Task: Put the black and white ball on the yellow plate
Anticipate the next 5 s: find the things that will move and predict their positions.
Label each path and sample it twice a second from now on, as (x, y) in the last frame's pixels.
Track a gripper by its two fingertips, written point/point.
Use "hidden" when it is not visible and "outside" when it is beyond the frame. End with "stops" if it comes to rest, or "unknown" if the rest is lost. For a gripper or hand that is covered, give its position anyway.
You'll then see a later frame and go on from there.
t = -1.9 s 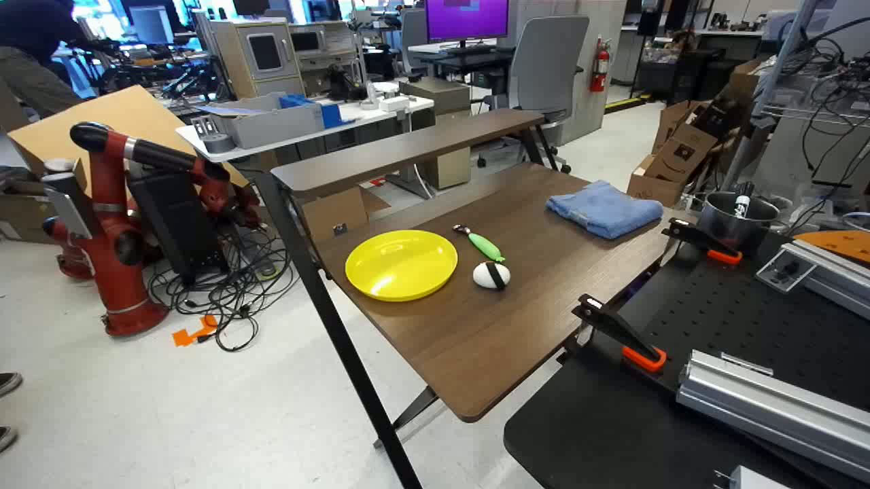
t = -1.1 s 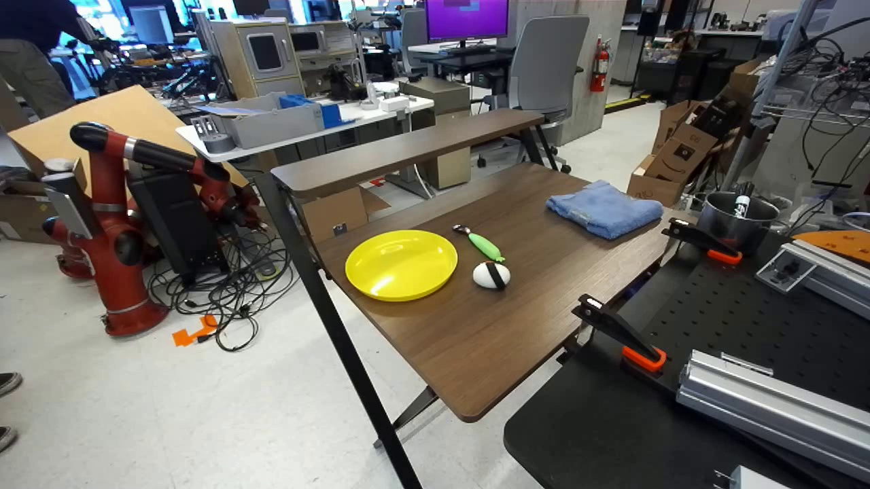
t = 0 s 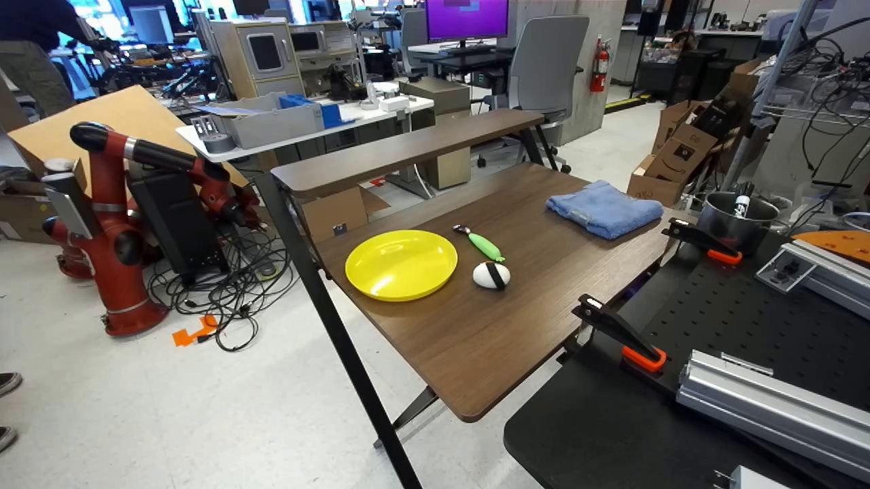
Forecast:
gripper: (673, 28)/(649, 35) (670, 38)/(645, 45) (641, 77)/(614, 87) (605, 125)/(574, 132) (575, 166)/(545, 177) (564, 194)/(537, 212) (551, 218)/(527, 240) (533, 243)/(512, 270) (526, 252)/(505, 280) (514, 269)/(505, 284) (513, 269)/(512, 270)

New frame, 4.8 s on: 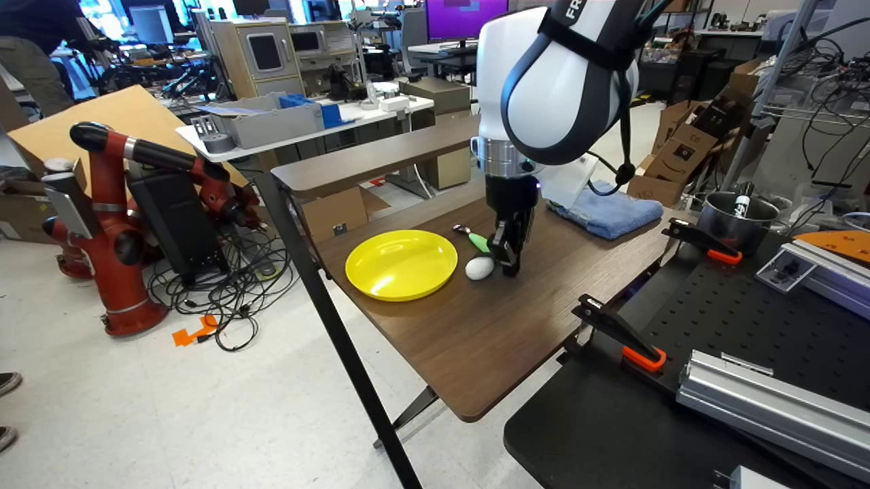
black and white ball: (481, 268) (474, 268) (469, 269) (477, 272) (477, 271) (477, 267) (476, 258) (476, 248) (471, 230) (439, 216) (416, 218)
gripper: (513, 269)/(510, 274) (512, 260)/(505, 271) (501, 247)/(484, 272) (495, 238)/(476, 266) (493, 240)/(475, 266) (485, 252)/(478, 262) (477, 252)/(477, 252) (479, 242)/(479, 242) (478, 220)/(478, 220) (439, 206)/(439, 206) (421, 208)/(421, 208)

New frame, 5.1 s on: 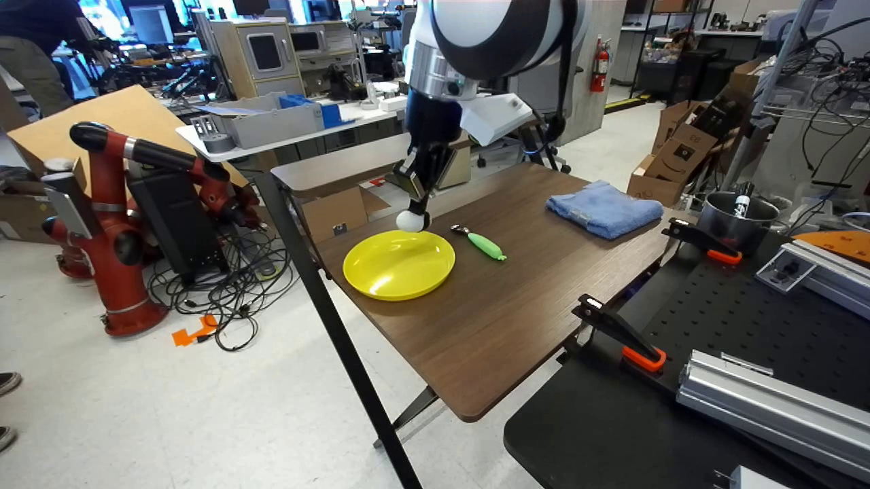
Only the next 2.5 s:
black and white ball: (412, 220) (405, 235) (406, 241) stops
gripper: (417, 211)/(417, 212) (409, 226)/(409, 226) (411, 238)/(408, 240) (421, 228)/(400, 243) (427, 210)/(394, 231) (450, 192)/(417, 214)

